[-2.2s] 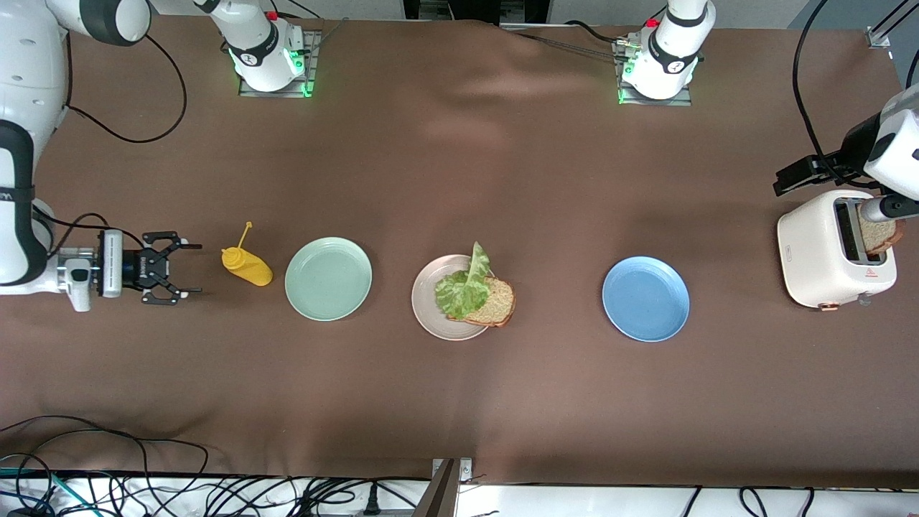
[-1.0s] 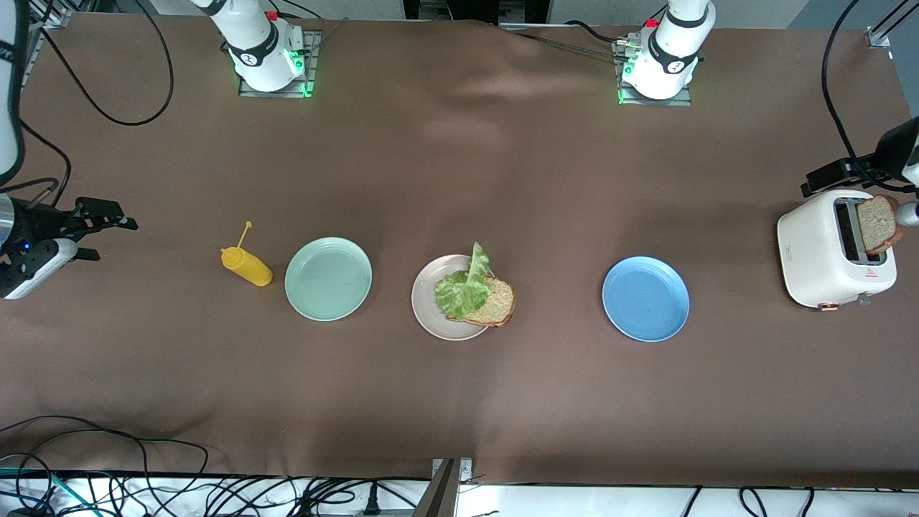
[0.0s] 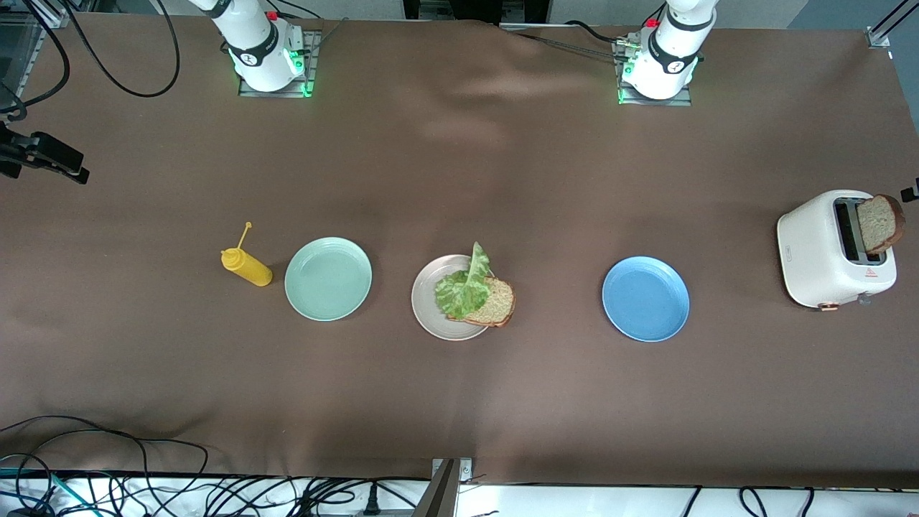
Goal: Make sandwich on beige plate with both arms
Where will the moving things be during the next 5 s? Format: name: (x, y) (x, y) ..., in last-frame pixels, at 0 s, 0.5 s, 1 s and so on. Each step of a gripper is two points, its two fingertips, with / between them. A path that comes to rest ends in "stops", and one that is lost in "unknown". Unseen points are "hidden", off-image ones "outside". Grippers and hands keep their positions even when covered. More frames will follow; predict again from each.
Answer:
slice of bread: (879, 225) (879, 225) (879, 225) (880, 225) (885, 223) (889, 217) (859, 217) (784, 226) (694, 239) (597, 251) (535, 259)
robot's left gripper: (905, 196)/outside (894, 213)/outside (881, 219)/(917, 221) (882, 220)/(897, 222) (883, 222)/(888, 222) (910, 206)/(913, 207) (885, 206)/(888, 207) (808, 213)/(810, 213) (710, 237)/(712, 236) (609, 250)/(611, 249) (545, 253)/(548, 253)

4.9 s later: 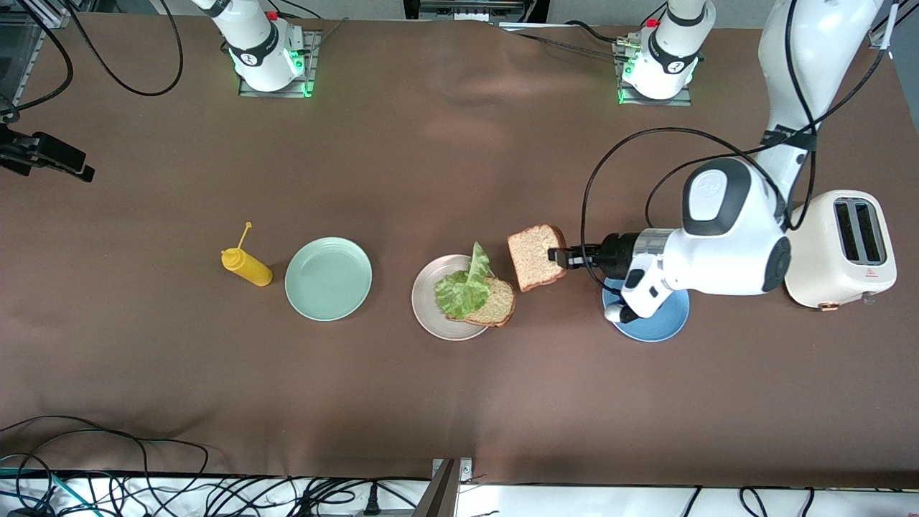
slice of bread: (537, 257) (527, 267) (494, 276) (475, 279) (466, 279) (467, 281) (475, 283) stops
robot's left gripper: (548, 253)/(551, 252) (538, 264)/(541, 264) (507, 272)/(510, 272) (486, 276)/(488, 276) (478, 275)/(480, 275) (475, 277)/(480, 277) (489, 294)/(507, 293) (508, 306)/(529, 308) (543, 307)/(574, 311) (636, 283)/(675, 287) (711, 242)/(759, 244)

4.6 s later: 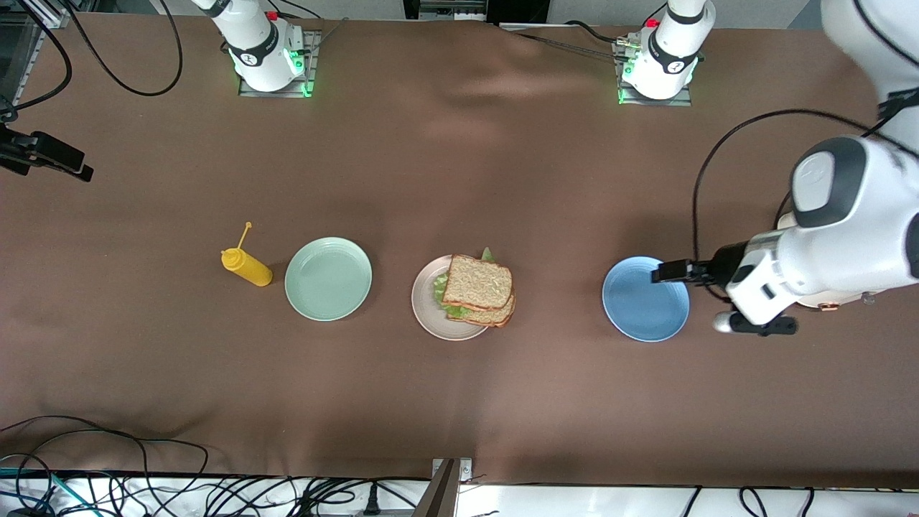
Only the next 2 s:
robot's left gripper: (652, 276)/(692, 280) (723, 232)/(772, 234) (756, 208)/(807, 207) (768, 196)/(821, 193) (767, 195)/(818, 191)

